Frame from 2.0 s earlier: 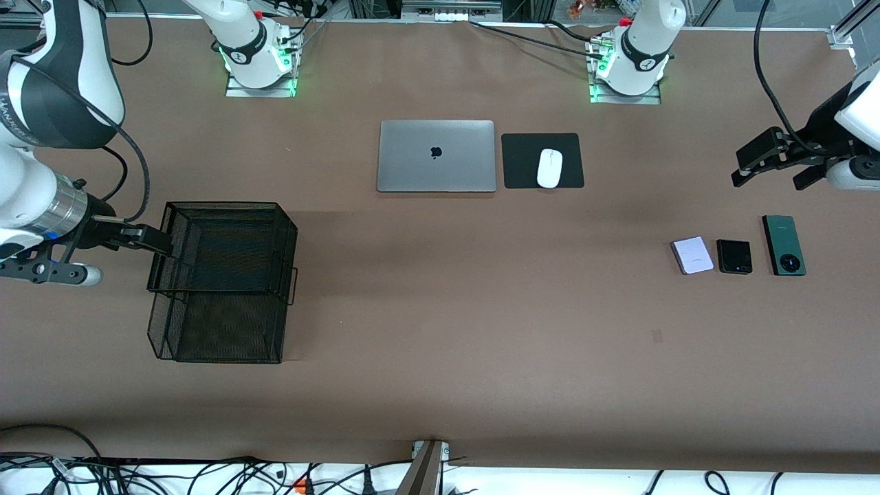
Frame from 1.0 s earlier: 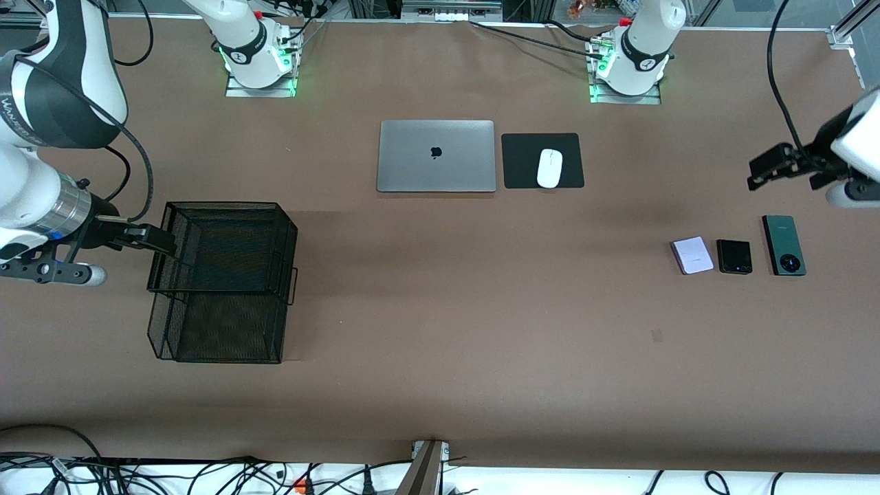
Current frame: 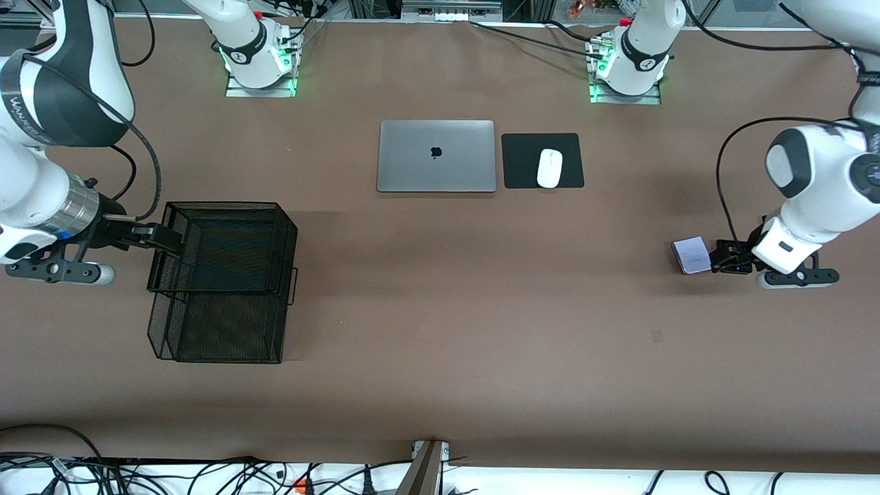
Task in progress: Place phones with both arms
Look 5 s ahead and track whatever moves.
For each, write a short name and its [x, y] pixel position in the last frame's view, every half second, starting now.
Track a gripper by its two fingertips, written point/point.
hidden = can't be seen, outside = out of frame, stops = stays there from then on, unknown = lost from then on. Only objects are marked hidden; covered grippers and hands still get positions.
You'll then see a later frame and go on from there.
lavender folded phone: [692, 256] [692, 256] [692, 256] [692, 256] [690, 258] [673, 277] [645, 291] [560, 277] [476, 263] [413, 253] [411, 260]
robot's left gripper: [715, 269]/[756, 267] [696, 262]/[731, 256] [682, 257]/[715, 248] [673, 257]/[705, 249] [674, 258]/[702, 251] [674, 270]/[703, 264] [627, 290]/[658, 285] [512, 275]/[545, 270] [434, 255]/[465, 250] [396, 249]/[426, 247] [397, 257]/[427, 255]

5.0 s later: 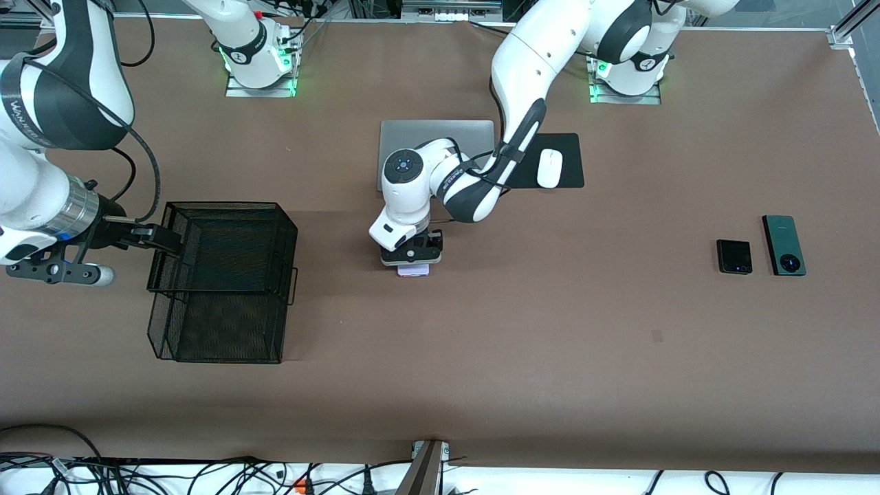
lavender folded phone: [411, 260] hidden [411, 260] [411, 260] [411, 260] [411, 260] hidden hidden hidden hidden [303, 292]
robot's left gripper: [397, 257]/[427, 255] [408, 268]/[446, 265] [490, 266]/[530, 260] [611, 264]/[654, 264] [702, 265]/[744, 269] [724, 253]/[764, 256] [723, 251]/[759, 255] [716, 254]/[752, 258] [717, 256]/[752, 260] [719, 259]/[754, 262] [722, 262]/[751, 264]
robot's right gripper: [129, 246]/[177, 251] [129, 246]/[177, 251] [175, 251]/[225, 250] [318, 245]/[361, 246] [377, 240]/[415, 236] [385, 248]/[422, 242] [391, 255]/[426, 250] [393, 259]/[428, 255] [392, 263]/[426, 258] [392, 266]/[422, 262] [308, 290]/[344, 292]

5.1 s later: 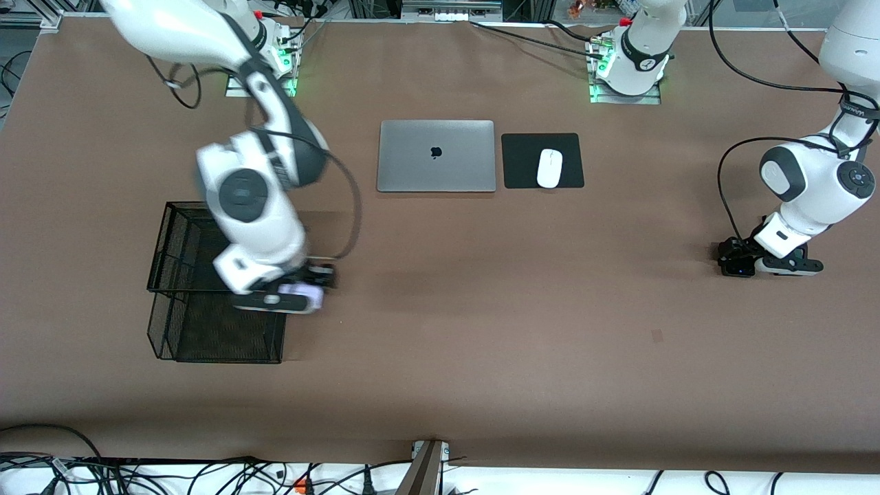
lavender folded phone: [303, 292] [206, 258] [184, 239] [187, 240] [191, 247] stops
black folded phone: [737, 260] [697, 281] [600, 280] hidden hidden [415, 255] stops
robot's left gripper: [722, 263]/[751, 266] [691, 285]/[719, 285] [582, 288]/[611, 283] [482, 265]/[512, 259] [428, 260]/[458, 257] [401, 257]/[431, 256] [399, 259]/[428, 258] [395, 268]/[431, 266] [439, 276]/[477, 271] [543, 272]/[584, 268] [671, 269]/[716, 271]
robot's right gripper: [282, 285]/[320, 288] [172, 251]/[211, 252] [167, 229]/[202, 229] [173, 238]/[207, 239] [178, 246]/[211, 247] [168, 251]/[207, 253] [156, 258]/[196, 260] [155, 259]/[197, 260] [190, 259]/[234, 259] [288, 246]/[331, 246] [368, 252]/[406, 248]

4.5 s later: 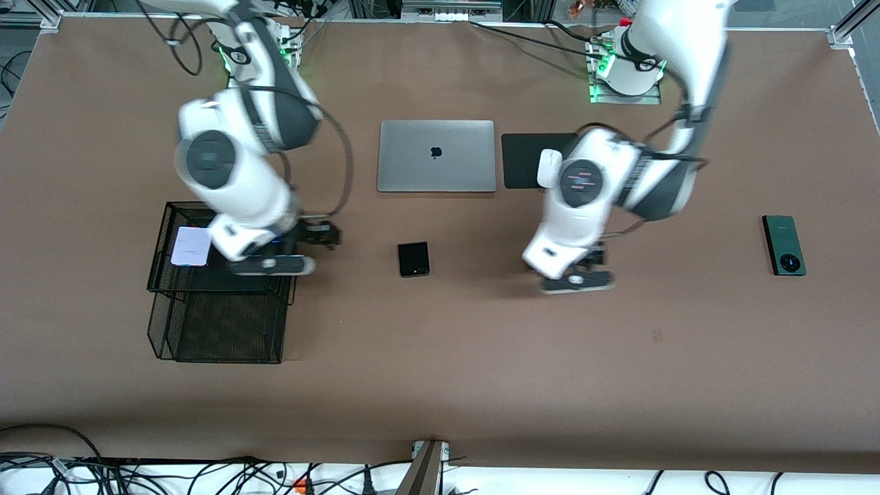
black folded phone: [414, 258] [414, 258] [414, 258] [414, 258] [414, 260] [384, 269] [300, 288] [216, 306] [204, 324] stops
green smartphone: [784, 245] [784, 245] [784, 245] [784, 245] [784, 245] [784, 245] [784, 245] [784, 245] [786, 247] [781, 255] [787, 266]
robot's left gripper: [541, 272]/[582, 268] [669, 269]/[714, 271] [754, 258]/[799, 262] [796, 250]/[839, 252] [795, 254]/[833, 253] [782, 253]/[818, 251] [771, 246]/[806, 248] [769, 242]/[803, 245] [773, 244]/[801, 247] [768, 251]/[796, 254] [779, 262]/[809, 265]
robot's right gripper: [286, 246]/[329, 246] [367, 252]/[406, 248] [393, 255]/[428, 250] [396, 260]/[431, 253] [397, 261]/[428, 253] [393, 274]/[423, 267] [286, 294]/[325, 291] [177, 311]/[216, 309] [190, 321]/[224, 322] stops

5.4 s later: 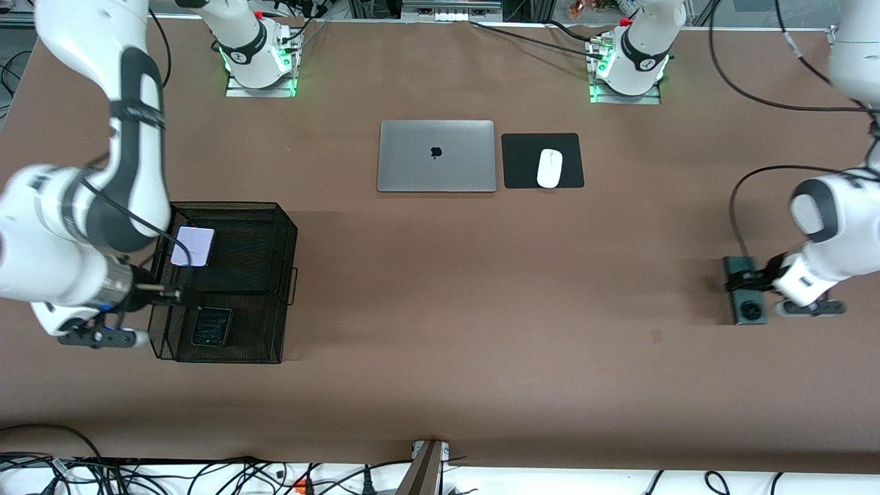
green smartphone: [744, 290] [632, 303] [508, 275] [447, 264] [422, 253] stops
robot's left gripper: [730, 288]/[759, 288] [614, 303]/[643, 298] [486, 274]/[516, 267] [427, 259]/[457, 255] [407, 249]/[435, 248] [402, 260]/[438, 258] [435, 277]/[475, 273] [547, 281]/[593, 277] [705, 249]/[760, 249] [782, 217]/[844, 219] [782, 184]/[846, 188]
robot's right gripper: [160, 300]/[201, 303] [157, 255]/[202, 262] [167, 257]/[213, 264] [167, 259]/[213, 266] [166, 259]/[212, 266] [166, 259]/[212, 266] [171, 260]/[218, 266] [288, 255]/[334, 259] [386, 252]/[426, 252] [400, 260]/[436, 257] [402, 258]/[438, 253]

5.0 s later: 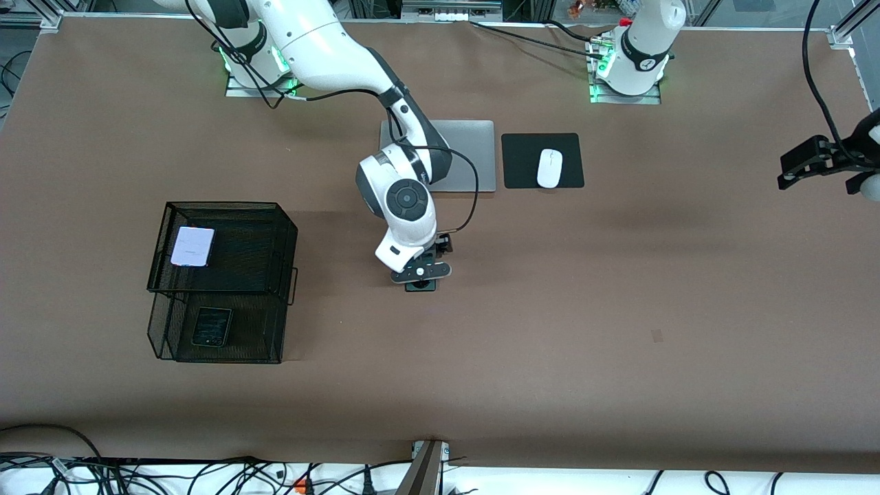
green smartphone: [419, 260] [419, 260] [420, 260] [414, 261] [351, 262] [288, 263] [236, 262] [238, 248] [241, 239] stops
robot's right gripper: [402, 258]/[438, 253] [401, 261]/[436, 256] [404, 262]/[436, 257] [407, 262]/[435, 257] [376, 288]/[408, 286] [289, 277]/[327, 281] [213, 254]/[249, 256] [221, 240]/[254, 239] [225, 238]/[258, 237] [209, 248]/[251, 246] [152, 240]/[199, 240]

